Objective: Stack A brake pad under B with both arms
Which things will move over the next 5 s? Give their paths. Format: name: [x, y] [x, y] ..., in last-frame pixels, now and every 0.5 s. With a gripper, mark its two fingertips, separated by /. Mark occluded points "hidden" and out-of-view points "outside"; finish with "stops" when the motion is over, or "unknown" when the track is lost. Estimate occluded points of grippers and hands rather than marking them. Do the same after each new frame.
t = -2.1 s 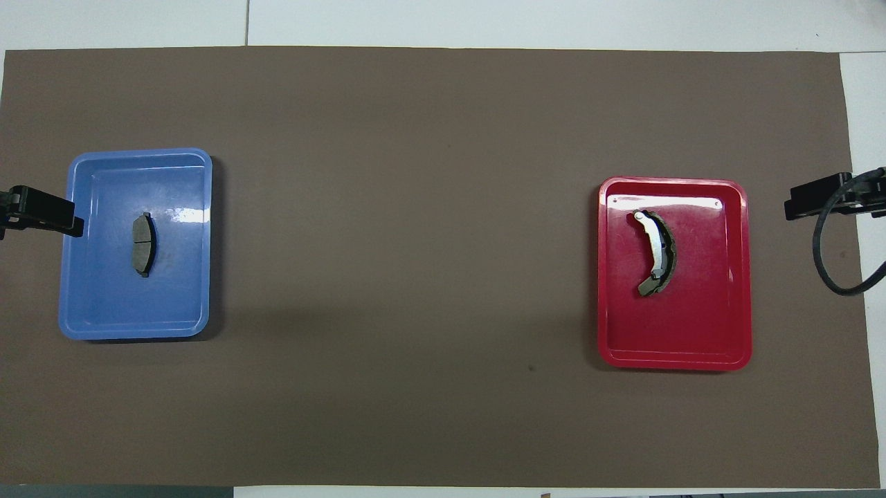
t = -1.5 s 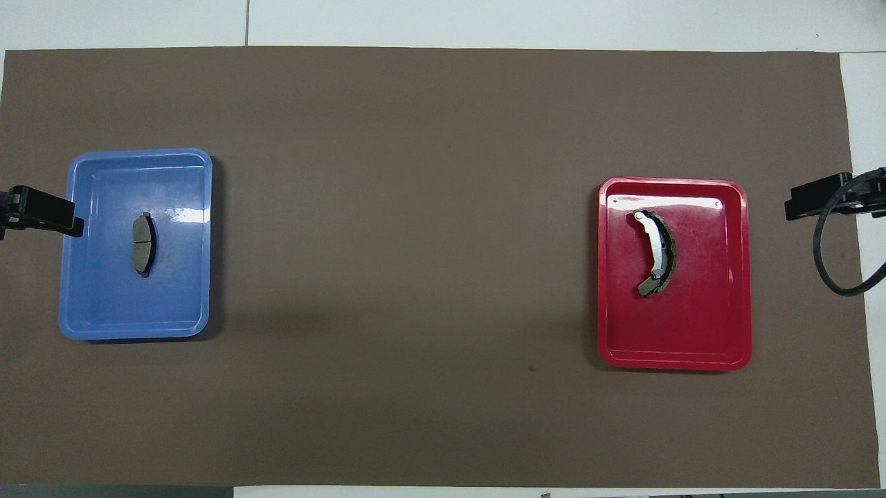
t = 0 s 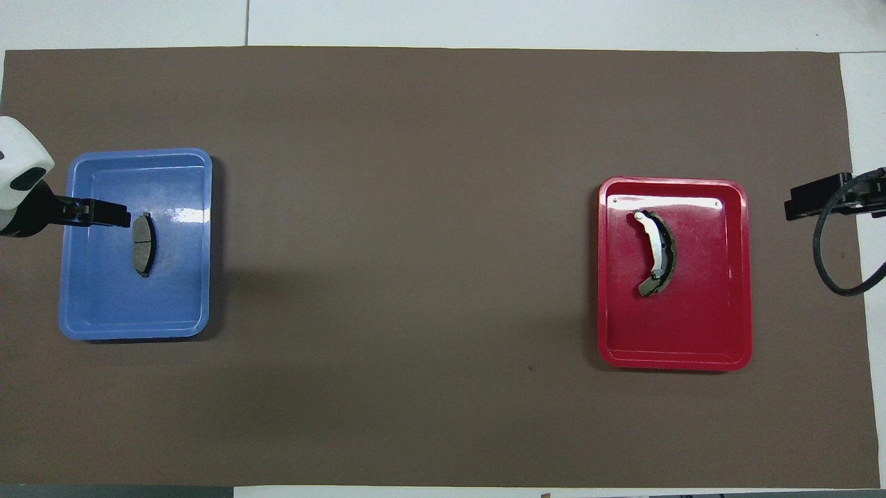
small grey brake pad: [143, 243] [143, 243] [143, 243] [142, 243] [140, 239] [133, 217] [262, 219] [368, 234] [394, 237] stops
robot's left gripper: [118, 215]/[57, 214] [142, 219]/[88, 220] [155, 236]/[107, 238] [155, 244]/[115, 246] [147, 240]/[126, 241] [139, 217]/[116, 217] [280, 214]/[258, 215] [383, 229]/[363, 232] [403, 232]/[379, 234] [377, 209]/[327, 216] [214, 199]/[155, 202]
robot's right gripper: [876, 206]/[795, 209] [876, 206]/[795, 209] [876, 206]/[795, 209] [876, 206]/[795, 209] [876, 206]/[795, 209] [876, 206]/[795, 209] [876, 206]/[795, 209] [876, 206]/[795, 209] [876, 206]/[795, 209] [876, 207]/[795, 209] [797, 215]/[729, 220]

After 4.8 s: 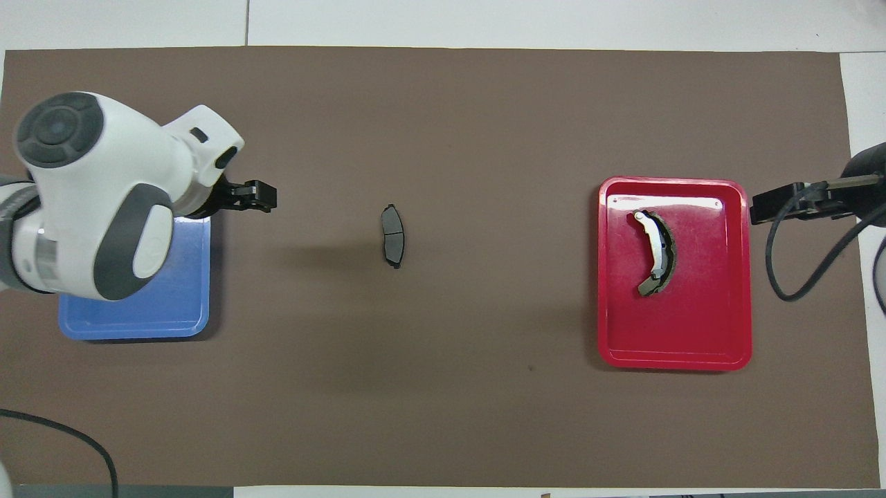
curved brake shoe with white rib: [656, 253] [656, 253] [656, 253] [656, 253] [656, 253] [656, 252] [631, 244] [493, 225] hidden hidden hidden
robot's left gripper: [271, 201]/[215, 206] [134, 209]/[68, 212] [69, 205]/outside [61, 224]/outside stops
robot's right gripper: [839, 208]/[763, 213] [718, 236]/[664, 239] [684, 256]/[639, 259] [679, 255]/[642, 258] [680, 251]/[644, 253] [675, 254]/[648, 255] [671, 242]/[648, 244] [523, 211]/[499, 215] [430, 215]/[409, 221] [410, 223]/[389, 228] [411, 223]/[390, 228]

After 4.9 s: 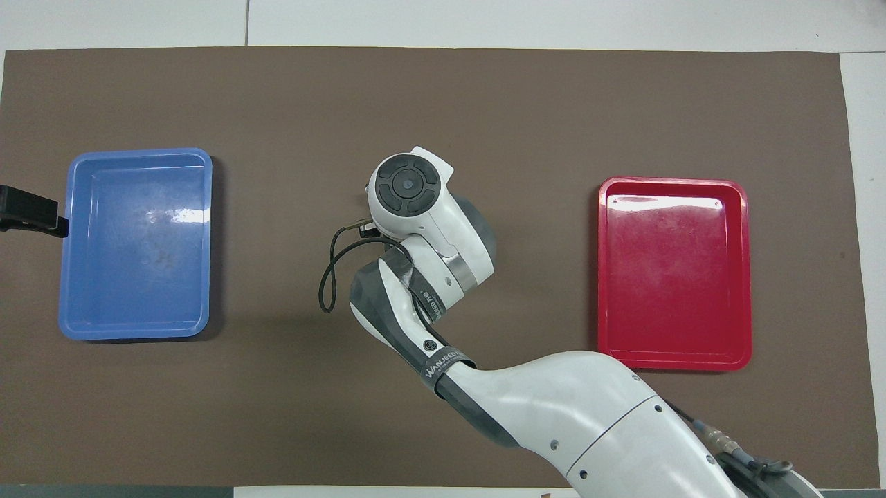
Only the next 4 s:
robot's right gripper: [411, 223]/[390, 228] [412, 224]/[391, 229] [417, 233]/[396, 237] [419, 234]/[393, 239] [494, 190]/[438, 193] [778, 185]/[706, 180] outside/[833, 218] outside/[825, 227] outside/[832, 227]

